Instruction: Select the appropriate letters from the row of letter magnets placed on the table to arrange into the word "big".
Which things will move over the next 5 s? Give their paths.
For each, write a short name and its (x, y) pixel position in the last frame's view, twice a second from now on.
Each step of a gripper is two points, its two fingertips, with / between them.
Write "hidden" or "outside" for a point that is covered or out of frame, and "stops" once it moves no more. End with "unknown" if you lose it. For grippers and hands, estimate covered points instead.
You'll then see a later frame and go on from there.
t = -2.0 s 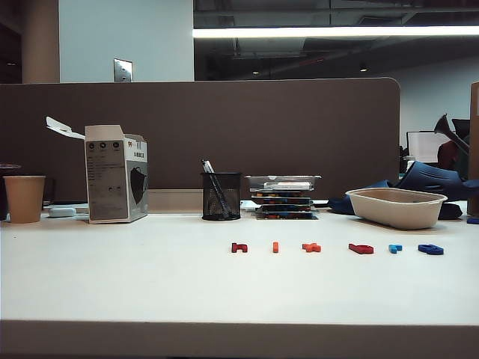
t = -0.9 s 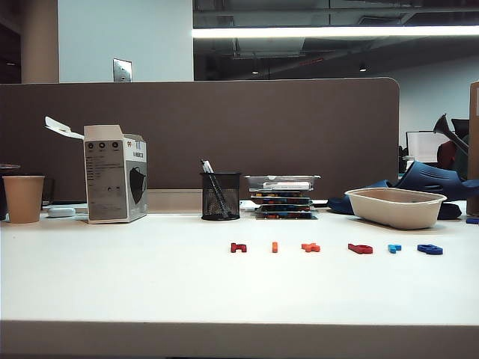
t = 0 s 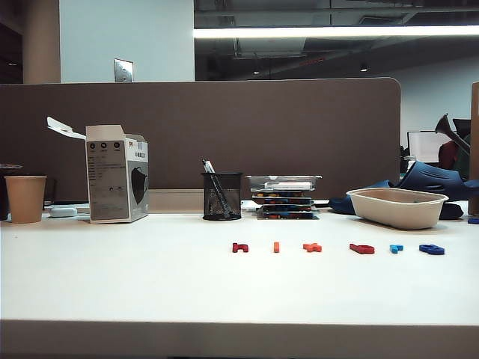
robot's right gripper: outside outside outside outside outside (424, 29)/(426, 29) (359, 127)/(388, 132) (349, 205)/(378, 208) (337, 224)/(366, 224) (345, 243)/(375, 242) (350, 246)/(379, 247)

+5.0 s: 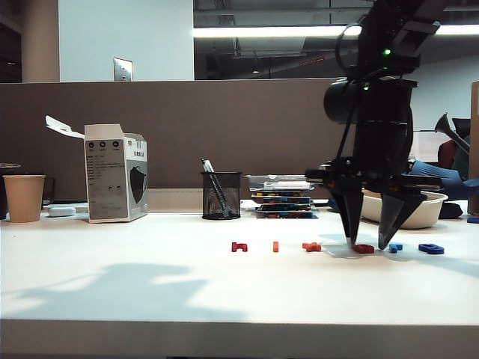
robot's right gripper: (350, 246)/(380, 247) (349, 245)/(378, 247) (349, 249)/(378, 250) (344, 252)/(373, 252) (346, 252)/(374, 251) (350, 252)/(371, 251) (350, 252)/(369, 251) stops

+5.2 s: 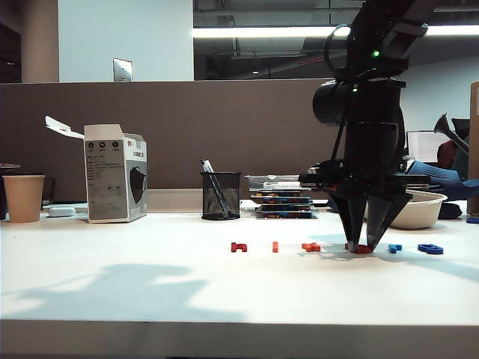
red letter b magnet: (359, 248) (354, 247) (353, 233) (349, 228) (328, 229) (292, 233) (283, 254) (284, 266) (286, 268) stops
robot's right gripper: (351, 251)/(365, 251) (347, 248)/(361, 248) (348, 236)/(361, 236) (347, 224)/(362, 226) (321, 229)/(337, 231) (283, 231)/(300, 233) (274, 257)/(292, 258) (278, 267)/(296, 268) (277, 269)/(295, 269) (272, 270)/(304, 271) (269, 270)/(311, 271)

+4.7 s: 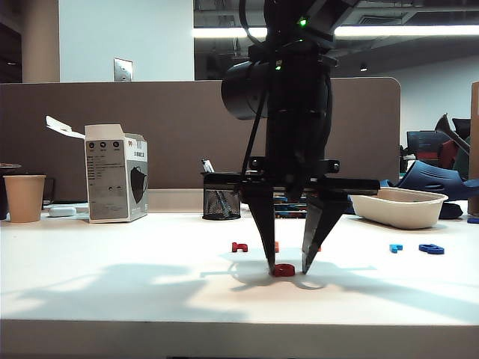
robot's right gripper: (273, 270)/(305, 271) (273, 269)/(315, 270) (288, 224)/(327, 225) (295, 215)/(331, 220) (264, 199)/(296, 208) (256, 229)/(287, 239) (259, 239)/(287, 247) (258, 243)/(285, 247) (268, 246)/(295, 249) (271, 250)/(294, 252) (268, 257)/(284, 258)

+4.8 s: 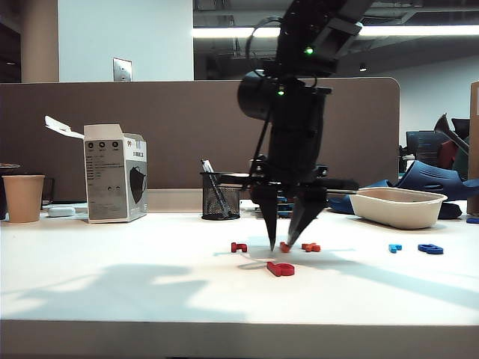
orange letter i magnet: (284, 247) (278, 248) (281, 250) (306, 254) (326, 260) (322, 267) (324, 269) (326, 270) stops
robot's right gripper: (272, 253)/(287, 254) (275, 259)/(280, 259) (277, 255)/(280, 255) (306, 236)/(309, 236) (329, 266)/(332, 266) (322, 271)/(331, 270) (318, 273)/(335, 271) (314, 259)/(335, 258) (323, 238)/(343, 238) (393, 214)/(419, 213) (413, 228)/(445, 228)

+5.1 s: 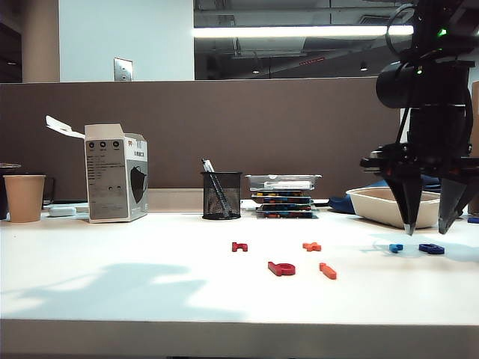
dark blue letter g magnet: (431, 249) (431, 249) (431, 249) (430, 249) (428, 249) (428, 249) (429, 249) (425, 242) (417, 232) (394, 232) (383, 253)
robot's right gripper: (411, 231)/(443, 230) (414, 250)/(445, 249) (415, 250)/(443, 249) (424, 251)/(440, 251) (424, 251)/(440, 251) (425, 251)/(439, 251) (425, 251)/(439, 250) (424, 230)/(438, 229) (411, 227)/(427, 228) (390, 231)/(406, 233) (363, 237)/(380, 238)

